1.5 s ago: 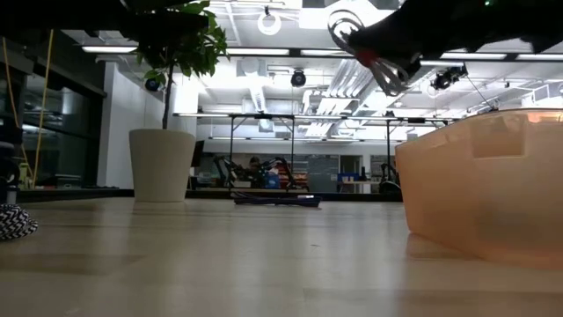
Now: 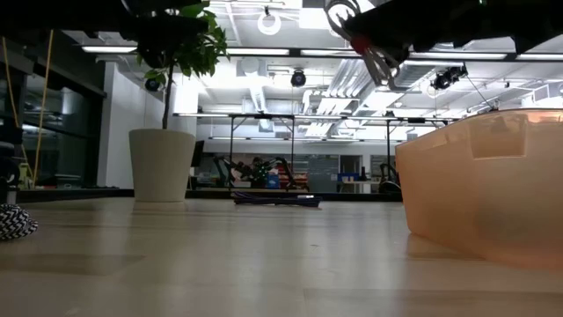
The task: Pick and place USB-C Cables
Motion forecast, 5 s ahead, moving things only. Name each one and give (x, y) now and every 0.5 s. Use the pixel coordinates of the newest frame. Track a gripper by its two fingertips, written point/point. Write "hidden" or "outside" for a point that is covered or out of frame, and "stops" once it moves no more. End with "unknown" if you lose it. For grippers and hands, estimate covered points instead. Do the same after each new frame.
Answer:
white coiled cable with red tie: (362, 42) (428, 23) hidden hidden hidden hidden hidden hidden hidden hidden hidden
robot's left gripper: (207, 14)/outside (207, 12)/outside (207, 13)/outside (208, 19)/outside (209, 21)/outside (209, 20)/outside (209, 20)/outside (209, 20)/outside (209, 19)/outside (209, 17)/outside (209, 23)/(208, 1)
robot's right gripper: (342, 27)/(342, 28) (396, 8)/(395, 10) (499, 134)/(496, 135) (546, 200)/(543, 200) outside outside/(552, 205) outside/(546, 165) (531, 82)/(511, 91) outside/(368, 18) (363, 1)/(356, 18) (363, 1)/(356, 18)

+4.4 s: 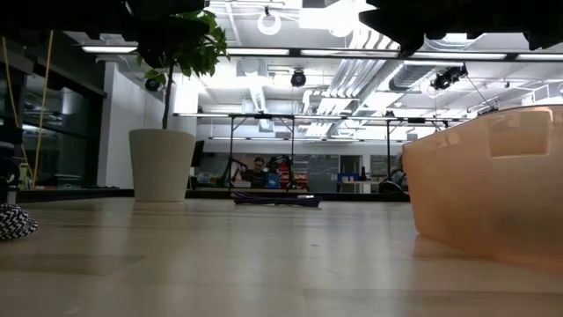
dark purple bundled cable: (276, 200) (276, 200) (276, 200) (276, 200) (276, 200) (276, 200) (266, 184) (289, 102) (253, 41) (230, 19) (237, 23)
robot's left gripper: (209, 17)/outside (209, 18)/outside (254, 91)/(264, 85) (269, 166)/(274, 170) (256, 185)/(259, 186) (251, 203)/(252, 207) (245, 189)/(245, 189) (283, 116)/(283, 116) (254, 23)/(254, 23) (234, 5)/(234, 5) (236, 11)/(236, 11)

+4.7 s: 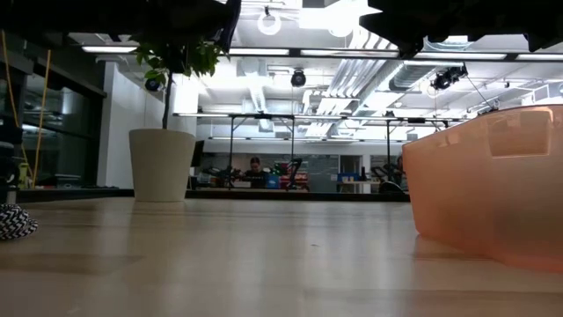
dark purple bundled cable: (229, 18) (242, 26) (278, 24) (302, 24) (309, 28) (314, 33) (386, 42) (441, 49) stops
robot's left gripper: (234, 6)/(234, 6) (244, 18)/(244, 18) (303, 14)/(303, 14) (307, 6)/(307, 6) (320, 12)/(320, 12) (319, 16)/(321, 7) (266, 8)/outside (222, 4)/outside (223, 6)/outside stops
robot's right gripper: (366, 4)/(357, 22) outside/(354, 16) outside/(312, 27) outside/(296, 19) outside/(295, 14) (298, 7)/(298, 8) (358, 23)/(358, 24) (415, 24)/(414, 25) stops

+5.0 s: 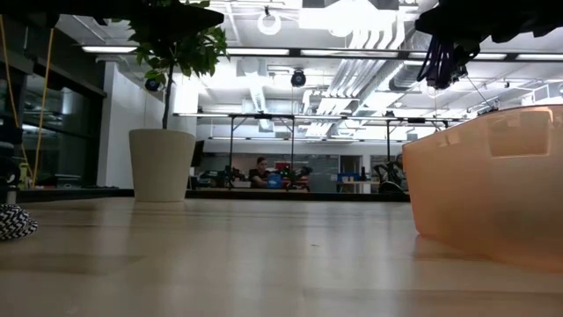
dark purple bundled cable: (443, 51) (454, 22) (491, 48) (512, 81) (510, 107) hidden hidden hidden hidden hidden hidden
robot's right gripper: (418, 21)/(417, 22) outside (536, 51)/(534, 52) outside outside outside outside outside/(527, 103) (406, 11)/(396, 38) outside outside

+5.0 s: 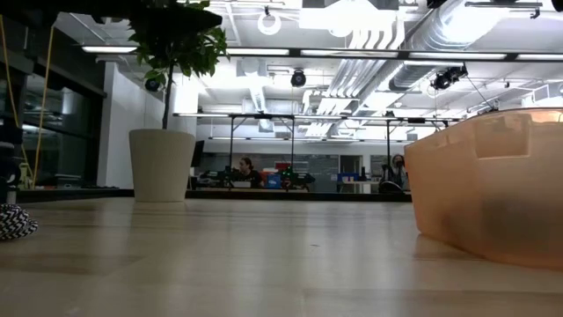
black-and-white braided cable: (13, 222) (13, 222) (13, 222) (13, 222) (13, 222) (7, 226) (36, 161) (160, 40) (263, 24) (288, 14) (295, 10)
robot's left gripper: (221, 8)/outside outside outside outside outside outside outside outside outside outside outside
robot's right gripper: outside outside outside outside outside outside outside outside outside outside/(372, 5) outside

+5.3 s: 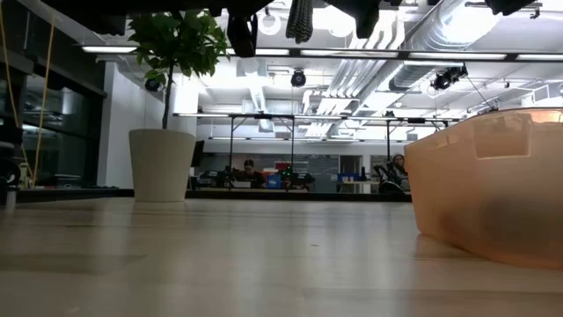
black-and-white braided cable: (300, 9) (301, 11) (302, 13) (331, 16) (395, 34) (438, 41) (479, 19) (511, 20) (521, 58) (530, 122) hidden
translucent orange plastic bin: (496, 187) (496, 187) (496, 187) (496, 187) (496, 187) (496, 187) (496, 187) (496, 187) (502, 187) (512, 188) (509, 188)
robot's left gripper: outside outside outside outside (255, 39)/(259, 23) (247, 27)/(249, 13) stops
robot's right gripper: outside outside outside outside outside (408, 11)/(408, 12) outside (495, 44)/(494, 44) (516, 82)/(516, 83) (558, 171)/(556, 172) (543, 186)/(537, 187)

